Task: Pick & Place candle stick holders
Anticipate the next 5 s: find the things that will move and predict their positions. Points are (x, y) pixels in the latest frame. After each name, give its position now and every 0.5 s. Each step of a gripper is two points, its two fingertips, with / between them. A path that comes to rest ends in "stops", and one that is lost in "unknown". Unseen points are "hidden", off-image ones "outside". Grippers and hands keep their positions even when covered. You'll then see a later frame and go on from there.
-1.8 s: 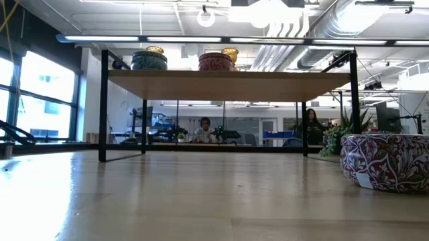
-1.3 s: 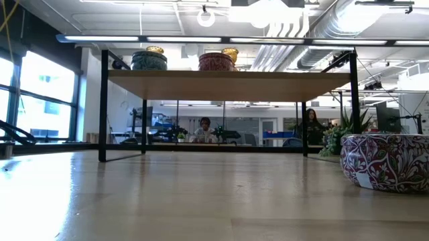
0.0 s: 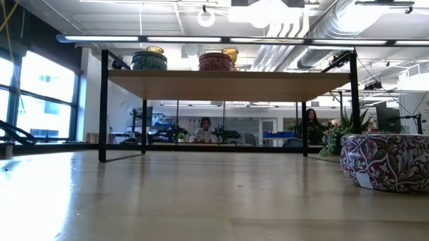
amber ribbed glass candlestick holder: hidden hidden (3, 62) (31, 41) (39, 37) (37, 37) (24, 36) (19, 35) (19, 35) (17, 36) (15, 38)

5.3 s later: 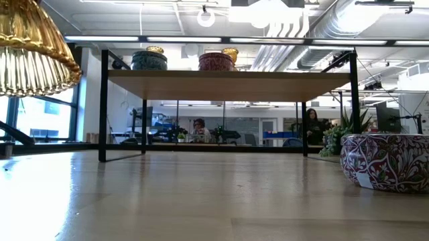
amber ribbed glass candlestick holder: (15, 40) (20, 39) (20, 38) (16, 37) (15, 37) (35, 41) (54, 46) (61, 47) (51, 44) (27, 41) (9, 39)
robot's left gripper: outside outside outside outside outside outside (88, 12)/outside (82, 10)/outside (70, 4)/outside outside outside

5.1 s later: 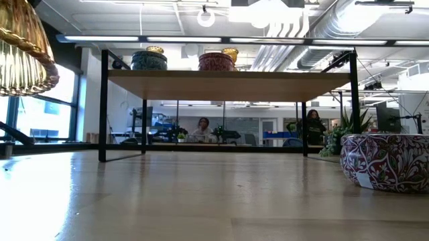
amber ribbed glass candlestick holder: (5, 39) (7, 35) (17, 32) (27, 29) (38, 27) (75, 27) (100, 26) (117, 21) (132, 15) (138, 12) (133, 7)
robot's right gripper: outside outside outside outside outside outside/(158, 9) outside outside/(85, 2) outside outside outside

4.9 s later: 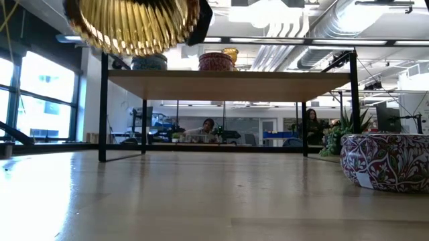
amber ribbed glass candlestick holder: (134, 8) (128, 3) (126, 2) (131, 2) (140, 3) (153, 9) (154, 9) hidden hidden hidden (356, 1)

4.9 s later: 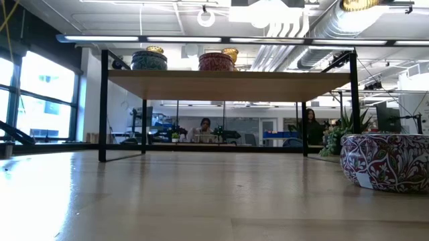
amber ribbed glass candlestick holder: (361, 1) (328, 9) (292, 35) (283, 56) (285, 64) stops
robot's right gripper: outside outside (262, 22)/(264, 29) (264, 52)/(265, 57) (267, 62)/(269, 68) (268, 63)/(269, 71) (268, 58)/(268, 70) (269, 45)/(270, 58) (291, 4)/(292, 20) outside outside

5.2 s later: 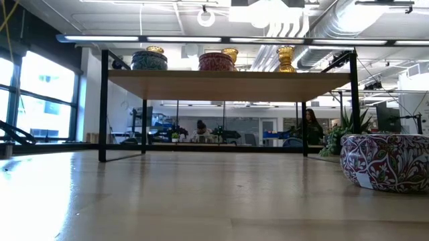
robot's left gripper: outside outside outside outside (127, 4)/outside (128, 7)/outside (128, 8)/outside (142, 23)/outside stops
robot's right gripper: outside outside outside outside outside outside outside outside/(308, 0) (332, 16)/(319, 31) (372, 53)/(350, 71) (367, 83)/(344, 102)

